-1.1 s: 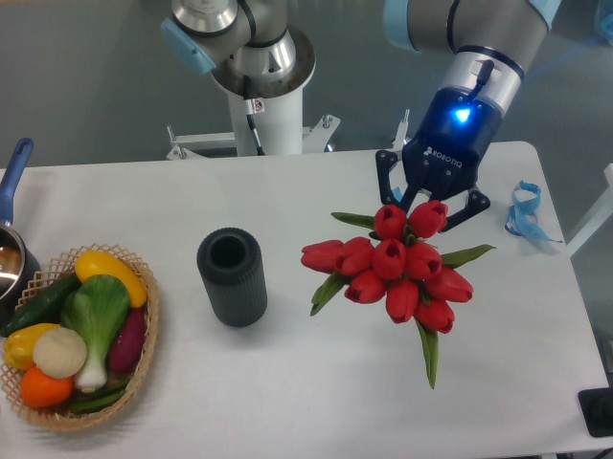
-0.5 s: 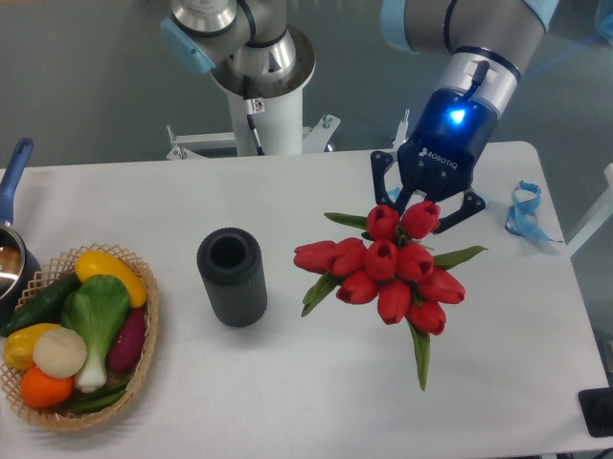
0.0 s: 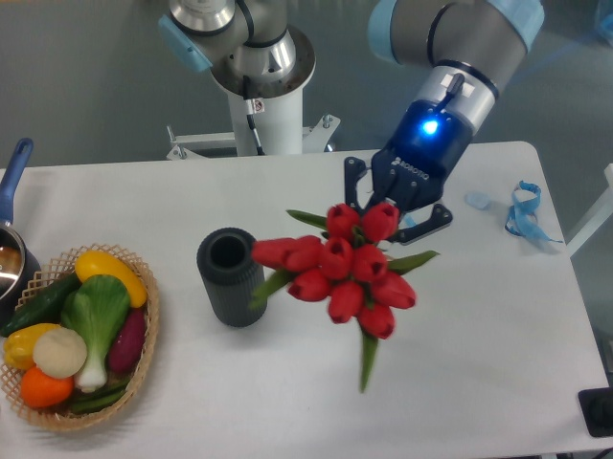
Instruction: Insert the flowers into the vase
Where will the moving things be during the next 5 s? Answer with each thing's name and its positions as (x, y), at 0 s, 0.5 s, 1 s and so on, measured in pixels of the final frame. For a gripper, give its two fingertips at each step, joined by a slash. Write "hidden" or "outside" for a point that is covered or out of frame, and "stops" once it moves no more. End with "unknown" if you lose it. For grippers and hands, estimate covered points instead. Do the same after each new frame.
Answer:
red tulip bouquet: (342, 269) (259, 228) (224, 211) (190, 194) (180, 200) (186, 222) (190, 242) (191, 249) (205, 251) stops
gripper: (363, 268)/(347, 259) (280, 243)/(267, 230) (207, 201)/(196, 188) (194, 198)/(184, 185) (201, 219)/(191, 207) (205, 236)/(195, 224) (210, 255)/(202, 244) (214, 261)/(200, 243) (241, 268)/(205, 224) (252, 251)/(216, 213) (434, 195)/(379, 179)

